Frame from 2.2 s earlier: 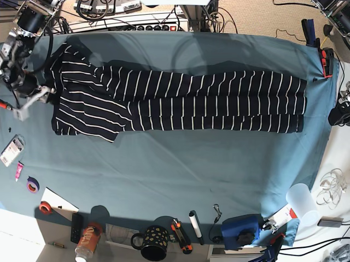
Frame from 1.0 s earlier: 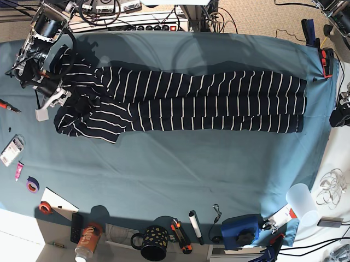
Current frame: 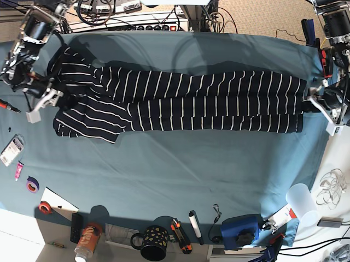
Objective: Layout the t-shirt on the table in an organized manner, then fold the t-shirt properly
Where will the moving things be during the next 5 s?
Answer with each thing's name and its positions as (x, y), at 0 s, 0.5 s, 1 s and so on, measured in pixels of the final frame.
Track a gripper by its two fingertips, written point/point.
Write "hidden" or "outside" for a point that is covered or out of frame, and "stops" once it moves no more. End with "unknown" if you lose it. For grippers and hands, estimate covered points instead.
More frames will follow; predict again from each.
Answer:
navy white-striped t-shirt: (171, 100) (169, 100) (166, 100) (175, 103) (172, 103) (160, 101) (141, 99) (137, 99) stops
robot's left gripper: (313, 112)/(304, 112) (292, 106)/(284, 106) (280, 111)/(279, 111) (303, 125)/(301, 125) (279, 122)/(277, 121) (236, 111)/(234, 109) (176, 113)/(174, 111) (149, 111)/(148, 109) (143, 119)/(133, 107) (144, 135)/(134, 125) (169, 122)/(159, 114)

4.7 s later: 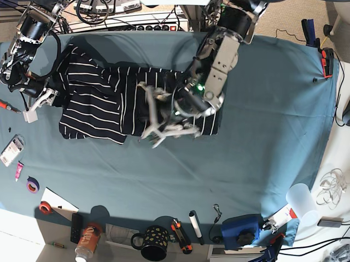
navy white-striped t-shirt: (136, 99) (136, 99) (136, 99) (137, 99) (128, 101) (90, 105) (99, 104) (116, 102) (126, 100) stops
robot's left gripper: (159, 131)/(149, 122) (165, 126)/(155, 117) (166, 125)/(155, 116) (177, 123)/(166, 114) (195, 123)/(182, 116) (225, 127)/(225, 126) (296, 128)/(296, 128) (334, 117)/(333, 117) (334, 117)/(333, 117) (333, 115)/(333, 115) (328, 119)/(327, 119)
robot's right gripper: (77, 99)/(69, 97) (77, 99)/(69, 97) (82, 103)/(76, 101) (94, 101)/(90, 99) (79, 97)/(78, 97) (45, 110)/(43, 110) (61, 111)/(59, 111) (89, 109)/(86, 110) (125, 101)/(123, 103) (149, 89)/(140, 98) (147, 118)/(144, 121)

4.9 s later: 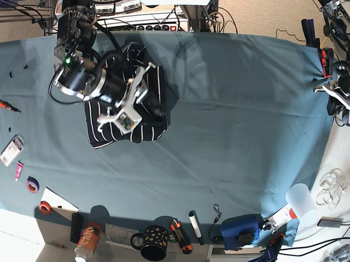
robot's left gripper: (333, 116)/(332, 116) (273, 117)/(273, 117) (205, 115)/(205, 114) (199, 114)/(199, 114) (199, 114)/(199, 114) (199, 114)/(199, 113) (194, 115)/(193, 114) (195, 107)/(194, 106) (215, 109)/(214, 109) (276, 108)/(276, 108) (299, 70)/(299, 70)
robot's right gripper: (162, 107)/(153, 116) (93, 116)/(93, 116) (133, 87)/(132, 87) (140, 122)/(139, 122) (133, 129)/(133, 129) (115, 137)/(115, 137) (107, 103)/(106, 103) (117, 101)/(117, 101) (121, 104)/(121, 104) (87, 110)/(87, 111) (90, 58)/(89, 58)

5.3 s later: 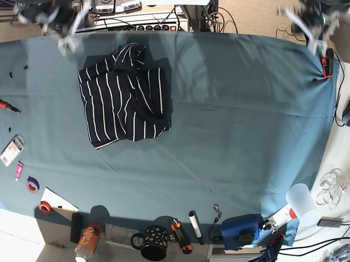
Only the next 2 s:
robot's left gripper: (296, 30)/(295, 30) outside outside outside (242, 1)/(241, 1)
robot's right gripper: (93, 15)/(93, 15) outside outside outside (116, 8)/(116, 8)

